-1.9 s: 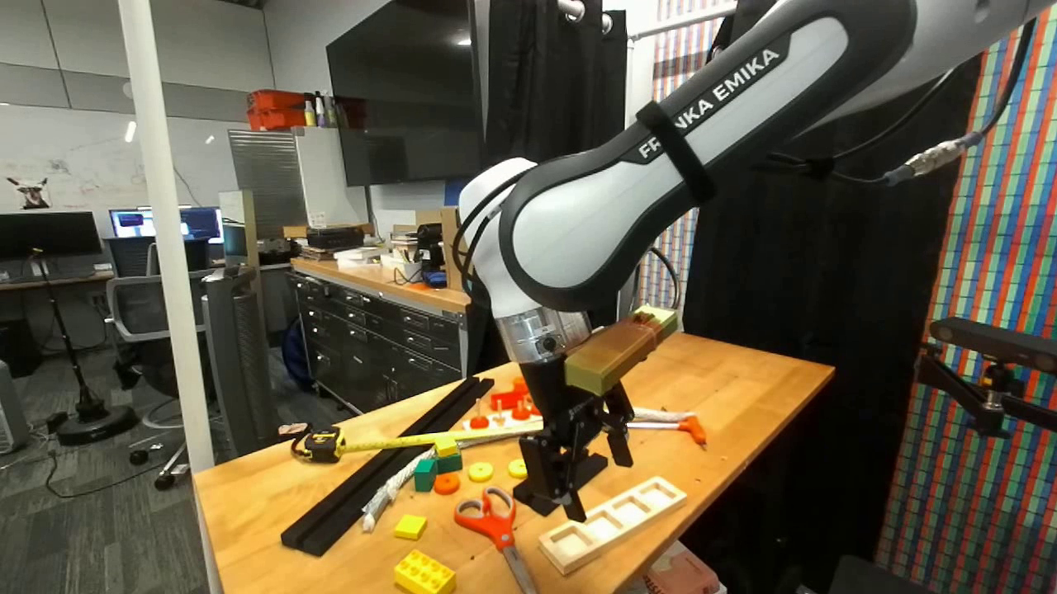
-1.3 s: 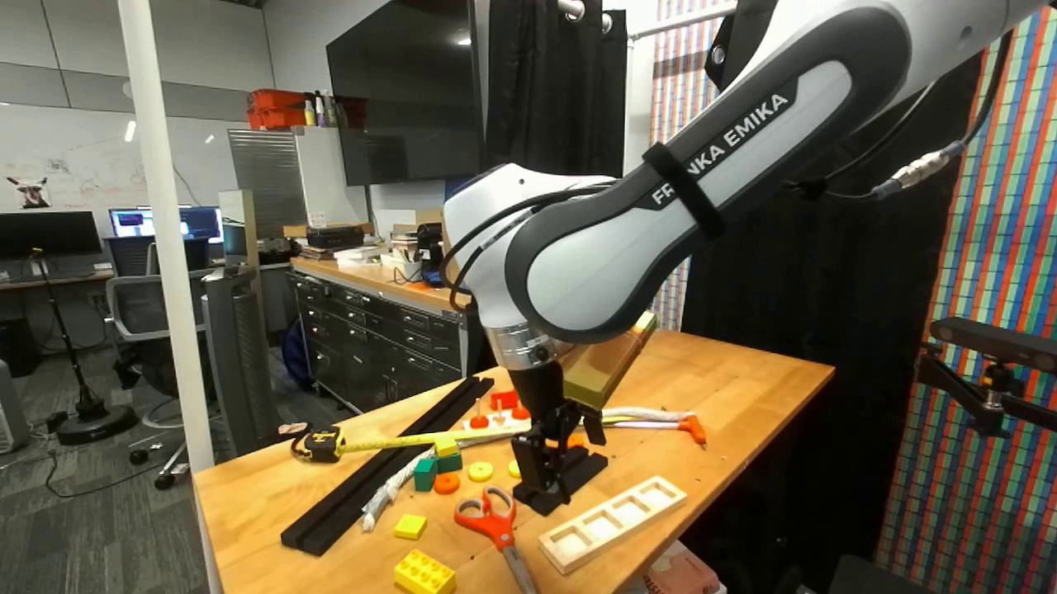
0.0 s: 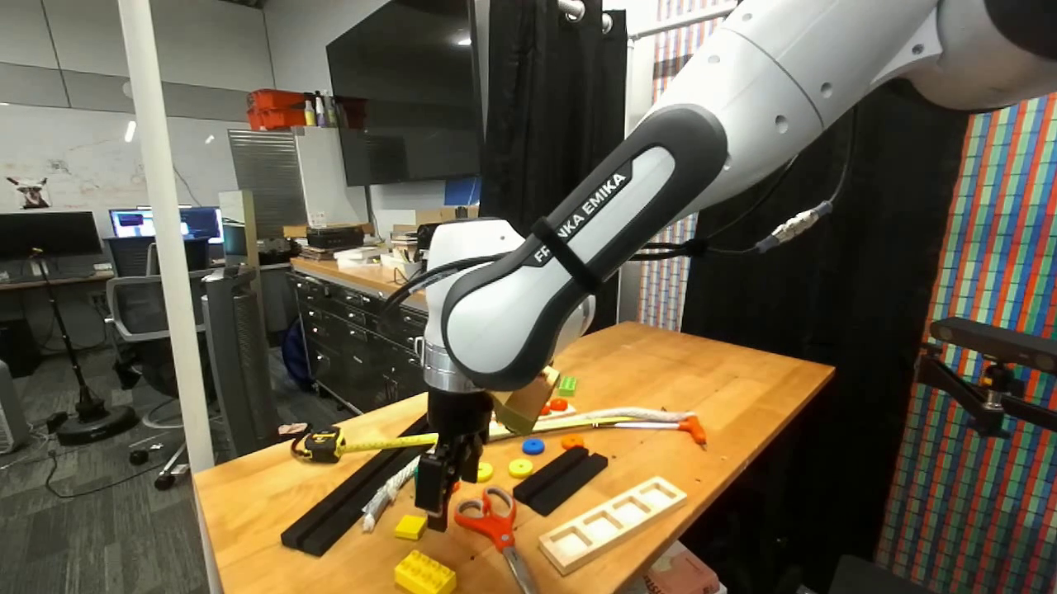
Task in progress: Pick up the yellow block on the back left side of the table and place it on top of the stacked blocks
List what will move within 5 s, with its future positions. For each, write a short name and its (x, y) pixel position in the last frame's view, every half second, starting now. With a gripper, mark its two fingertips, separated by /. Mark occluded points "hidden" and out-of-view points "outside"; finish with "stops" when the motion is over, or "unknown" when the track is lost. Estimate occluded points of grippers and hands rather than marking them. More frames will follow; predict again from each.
small yellow square block: (410, 526) (410, 526) (410, 526) (410, 526) (410, 526) (414, 523) (415, 526) (399, 525) (405, 483) (425, 456) (444, 436)
gripper: (471, 482)/(441, 526) (442, 498)/(414, 543) (425, 502)/(396, 546) (421, 503)/(394, 543) (420, 504)/(393, 542) (413, 512)/(401, 529) (412, 517)/(402, 531) (396, 517)/(384, 533) (399, 477)/(390, 493) (415, 447)/(408, 463) (440, 432)/(437, 446)

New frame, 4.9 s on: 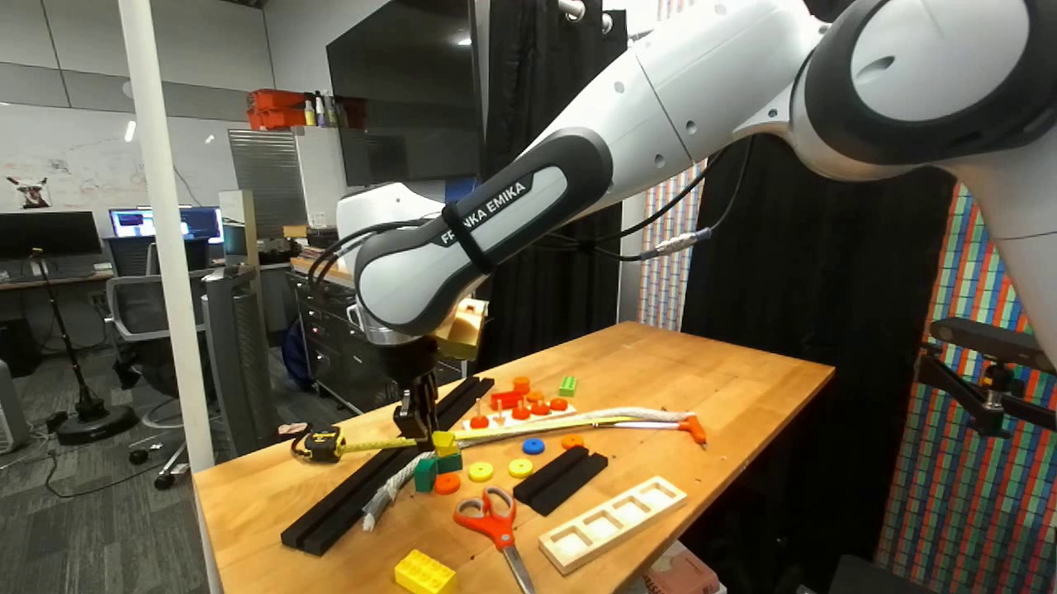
gripper: (433, 435)/(429, 450) (447, 426)/(444, 439) (440, 426)/(437, 438) (439, 426)/(436, 438) (438, 429)/(435, 440) (435, 429)/(431, 440) (438, 430)/(434, 441) (442, 424)/(434, 444) (440, 411)/(426, 439) (444, 353)/(416, 381) (527, 305)/(489, 329)

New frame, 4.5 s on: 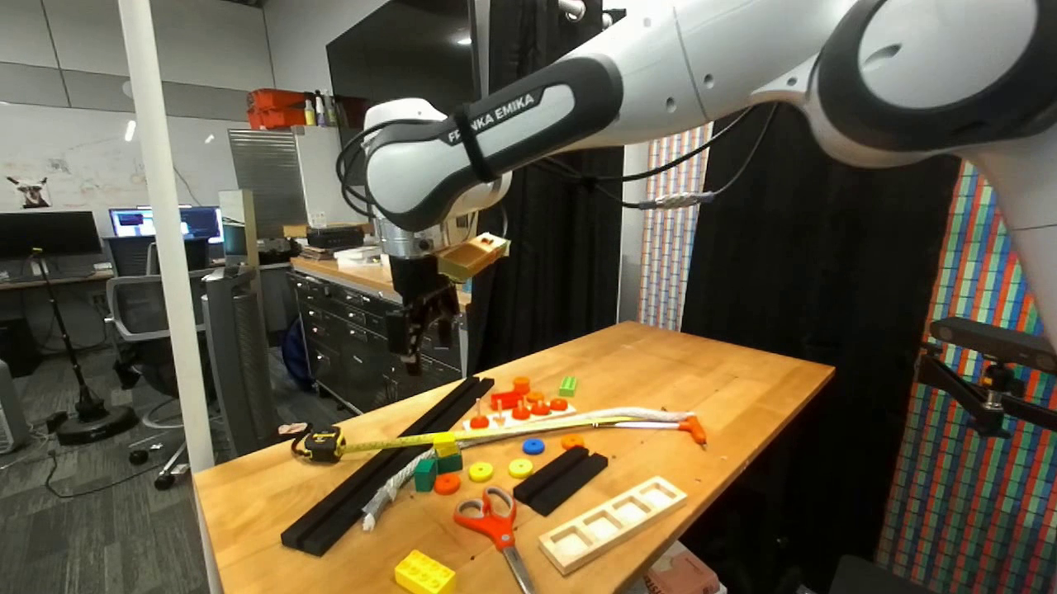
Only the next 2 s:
gripper: (447, 348)/(419, 376) (535, 303)/(496, 328) (638, 310)/(603, 330) (753, 318)/(734, 332) (754, 324)/(735, 339)

